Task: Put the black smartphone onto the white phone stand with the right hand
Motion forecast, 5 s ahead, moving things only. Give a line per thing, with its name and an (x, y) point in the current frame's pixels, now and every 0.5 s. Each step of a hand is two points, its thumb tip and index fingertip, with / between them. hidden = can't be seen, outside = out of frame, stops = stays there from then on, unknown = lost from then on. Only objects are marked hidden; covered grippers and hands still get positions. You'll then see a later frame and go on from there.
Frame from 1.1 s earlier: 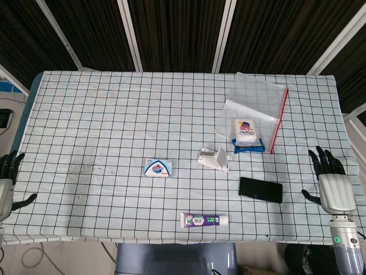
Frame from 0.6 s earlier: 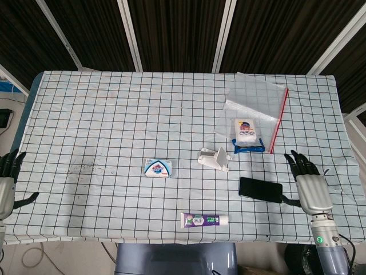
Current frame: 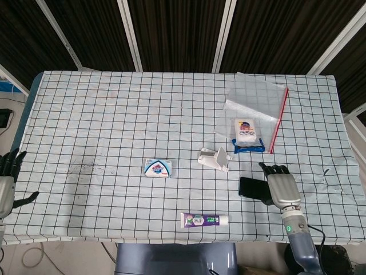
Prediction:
black smartphone: (261, 190) (261, 190) (261, 190) (261, 190) (261, 190) (261, 190) (261, 191) (259, 189) (252, 175) (239, 157) (228, 150)
right robot hand: (261, 198)/(259, 163) (258, 201)/(256, 168) (259, 202)/(257, 171) (258, 202)/(257, 172) (258, 201)/(257, 173) (257, 201)/(256, 176) (257, 202)/(257, 178) (255, 200)/(256, 176) (247, 187)/(250, 163) (234, 168)/(240, 145) (223, 160)/(229, 139)

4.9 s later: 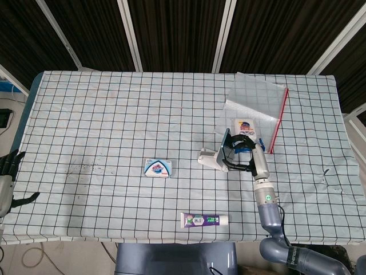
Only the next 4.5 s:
black smartphone: (228, 151) (226, 148) (226, 151) (226, 151) (225, 152) (224, 152) (223, 153) (220, 154) stops
right robot hand: (223, 160)/(229, 140) (221, 156)/(228, 136) (222, 160)/(228, 141) (221, 160)/(227, 142) (221, 161)/(226, 143) (219, 162)/(225, 144) (218, 164)/(225, 144) (217, 164)/(227, 139) (219, 166)/(231, 140) (228, 172)/(237, 146)

